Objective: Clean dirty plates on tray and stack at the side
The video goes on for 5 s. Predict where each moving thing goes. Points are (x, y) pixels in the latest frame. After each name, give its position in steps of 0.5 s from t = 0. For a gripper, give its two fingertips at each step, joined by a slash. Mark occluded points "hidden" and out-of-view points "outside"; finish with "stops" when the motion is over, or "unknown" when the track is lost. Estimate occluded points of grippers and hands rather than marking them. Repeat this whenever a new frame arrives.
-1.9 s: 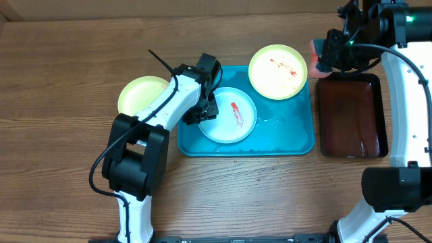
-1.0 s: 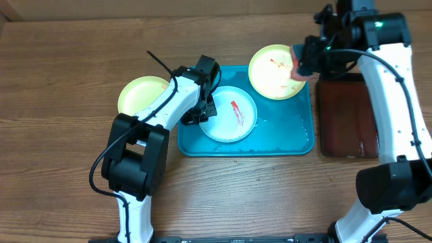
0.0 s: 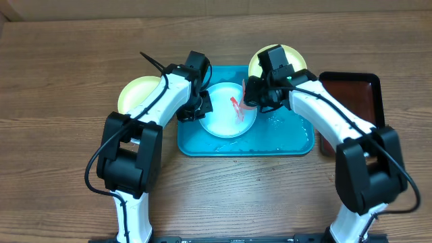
pink and green sponge: (249, 95) (239, 107) (231, 110) (227, 107) (226, 110) (225, 116) (240, 119) (236, 110) (236, 123) (238, 110) (269, 75)
robot's right gripper: (250, 97)/(250, 97) (238, 113)/(238, 113) (230, 105)/(230, 105) (220, 111)/(220, 111) (251, 104)/(251, 104) (226, 113)/(226, 113) (241, 124)/(241, 124) (238, 105)/(238, 105) (236, 130)/(236, 130) (245, 101)/(245, 101) (251, 85)/(251, 85)

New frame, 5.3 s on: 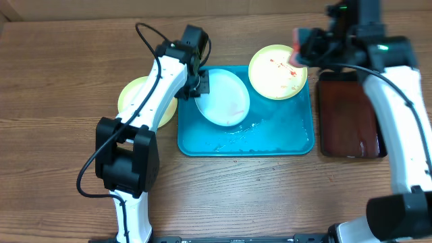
light blue plate: (222, 97) (216, 76) (209, 59) (202, 59) (199, 62) (189, 72) (164, 80) (141, 89) (149, 101) stops
pink and green sponge: (299, 49) (317, 54) (331, 58) (331, 59) (331, 60) (331, 61) stops
robot's left gripper: (194, 91)/(194, 91) (179, 63)/(180, 63) (197, 55)/(197, 55) (189, 51)/(189, 51) (191, 57)/(191, 57) (180, 71)/(180, 71) (125, 78)/(126, 78) (110, 93)/(110, 93) (116, 109)/(124, 105) (144, 81)/(155, 78) (227, 61)/(246, 59)
robot's right gripper: (305, 52)/(305, 52) (333, 60)/(333, 61) (333, 61)/(333, 61) (333, 61)/(333, 61) (333, 63)/(333, 63) stops

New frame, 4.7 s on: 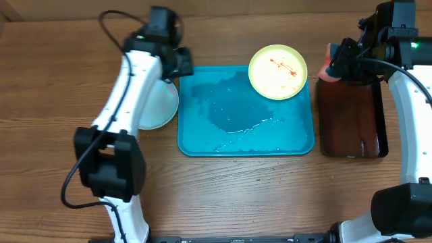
yellow plate: (277, 72) (277, 72) (279, 72) (281, 75) (265, 90) (236, 95) (237, 103) (239, 106) (240, 106) (240, 106) (230, 105)
pink and green sponge: (331, 63) (331, 64) (331, 65) (330, 66) (317, 70) (269, 87) (255, 99) (254, 107) (257, 107) (259, 107) (242, 111)
robot's left gripper: (178, 70)/(194, 66) (244, 72)/(262, 70) (253, 86)/(266, 82) (260, 87)/(260, 87) (225, 87)/(225, 87) (210, 91)/(210, 91) (209, 104)/(209, 104) (212, 104)/(212, 104) (213, 105)/(213, 105) (213, 103)/(213, 103) (204, 99)/(204, 99)
robot's right gripper: (333, 65)/(333, 66) (333, 67)/(333, 67) (333, 69)/(333, 69) (333, 69)/(333, 69) (320, 73)/(320, 73) (262, 86)/(262, 86) (256, 103)/(256, 103) (250, 106)/(250, 106) (239, 109)/(239, 109) (266, 106)/(266, 106) (245, 113)/(245, 113)

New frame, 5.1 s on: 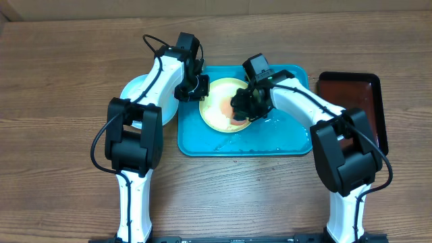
yellow plate: (227, 105) (228, 102) (229, 101) (229, 101) (232, 101) (232, 101) (231, 103) (232, 104) (229, 108) (222, 89) (217, 73)
pink and green sponge: (238, 112) (237, 99) (244, 97) (225, 101) (233, 110) (244, 88) (224, 97) (251, 97) (238, 120) (281, 75) (314, 53)
robot's left gripper: (203, 99)/(203, 99) (203, 99)/(203, 99) (203, 100)/(203, 100) (203, 100)/(203, 100) (205, 102)/(205, 102) (204, 103)/(205, 103) (204, 104)/(204, 104) (204, 104)/(204, 104) (204, 103)/(205, 103) (203, 84)/(203, 84) (181, 71)/(182, 72)
robot's right gripper: (237, 113)/(237, 113) (226, 103)/(226, 103) (249, 97)/(249, 97) (226, 102)/(226, 102) (240, 110)/(240, 110) (245, 88)/(245, 88) (225, 98)/(225, 98) (255, 98)/(255, 98) (234, 122)/(235, 123) (257, 83)/(258, 83) (325, 64)/(325, 65)

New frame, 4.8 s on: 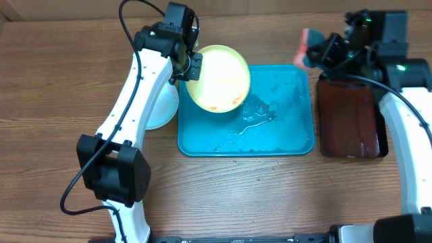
yellow plate: (218, 78) (215, 65) (200, 56) (203, 51) (204, 64) (190, 85) (167, 88) (160, 95) (155, 97) (151, 99) (149, 101)
pink and green sponge: (307, 49) (325, 60) (331, 64) (331, 65) (332, 67) (339, 78) (346, 100) (343, 112) stops
robot's left gripper: (186, 72)/(186, 72) (191, 68)/(191, 68) (183, 56)/(183, 56) (187, 52)/(187, 52) (192, 58)/(192, 58) (159, 81)/(160, 81) (133, 88)/(133, 88) (127, 100)/(127, 100) (126, 103)/(127, 103) (106, 112)/(132, 103) (96, 85)/(131, 73)
robot's right gripper: (311, 55)/(311, 55) (331, 67)/(331, 67) (333, 68)/(333, 68) (333, 68)/(333, 68) (333, 70)/(333, 70) (345, 79)/(345, 79) (348, 102)/(348, 102) (351, 106)/(354, 107) (339, 103)/(360, 112) (333, 101)/(364, 114) (334, 65)/(369, 78)

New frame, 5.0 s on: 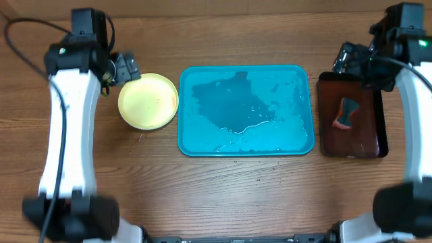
robot's left gripper: (95, 81)/(132, 69) (98, 71)/(137, 60) (98, 71)/(137, 60) (98, 71)/(138, 60) (98, 71)/(138, 60) (98, 71)/(137, 60) (98, 71)/(138, 60) (95, 69)/(135, 57) (102, 114)/(140, 106) (111, 138)/(150, 138) (112, 143)/(150, 143)
robot's right gripper: (335, 64)/(370, 76) (348, 77)/(389, 88) (352, 76)/(395, 87) (332, 78)/(373, 78) (316, 133)/(351, 129) (311, 137)/(345, 135) stops

